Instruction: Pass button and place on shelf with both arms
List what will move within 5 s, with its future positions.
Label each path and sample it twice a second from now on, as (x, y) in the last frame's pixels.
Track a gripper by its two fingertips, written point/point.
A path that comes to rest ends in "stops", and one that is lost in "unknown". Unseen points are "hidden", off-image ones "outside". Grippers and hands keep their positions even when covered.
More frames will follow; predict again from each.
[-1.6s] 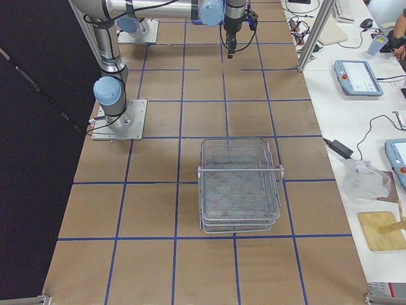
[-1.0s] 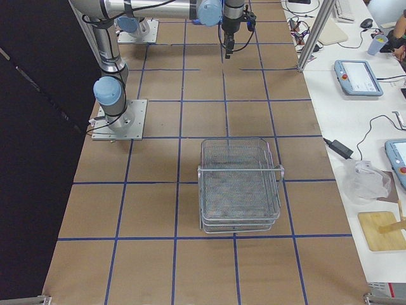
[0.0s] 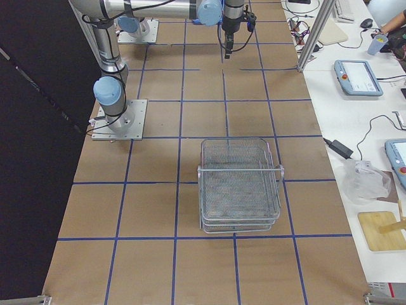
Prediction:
robot's left gripper: outside outside outside outside outside (233, 5)/(221, 3) (230, 10)/(218, 8) (226, 11)/(215, 9) (226, 13)/(214, 11) (225, 14)/(217, 12) (225, 11)/(221, 11)

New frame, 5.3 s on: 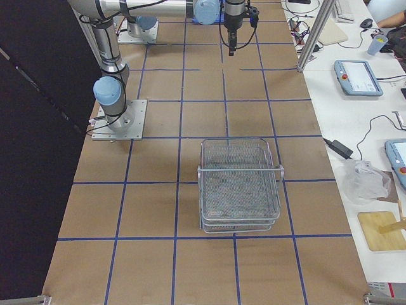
robot's left gripper: (226, 8)/(222, 8) (230, 9)/(225, 8) (233, 14)/(228, 14) (234, 19)/(228, 19) (232, 22)/(226, 21) (231, 22)/(225, 21) (229, 24)/(223, 24) (228, 22)/(222, 21) (227, 19)/(221, 19) (231, 17)/(218, 17) (238, 13)/(220, 13)
robot's right gripper: (230, 41)/(231, 55) (225, 39)/(235, 51) (222, 34)/(239, 43) (218, 35)/(237, 36) (215, 32)/(234, 29) (215, 26)/(233, 24) (214, 21)/(233, 22) (214, 22)/(232, 23) (218, 23)/(226, 24) (217, 23)/(226, 23) (219, 30)/(227, 30)

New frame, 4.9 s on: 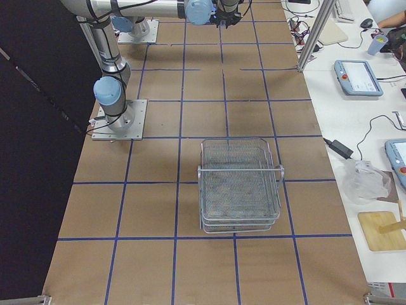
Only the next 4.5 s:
red-capped push button with blue base: (223, 23) (228, 64) (233, 104) (237, 134) hidden hidden hidden (232, 156) stops
robot's left gripper: (237, 13)/(219, 13) (244, 7)/(230, 10) outside/(231, 1) outside outside outside stops
robot's right gripper: (218, 26)/(226, 27) (227, 59)/(235, 61) (234, 108)/(243, 111) (234, 143)/(242, 148) (234, 149)/(241, 155) (228, 142)/(244, 155) (226, 112)/(239, 127) (223, 67)/(230, 80) (223, 41)/(224, 53) (221, 36)/(219, 48)

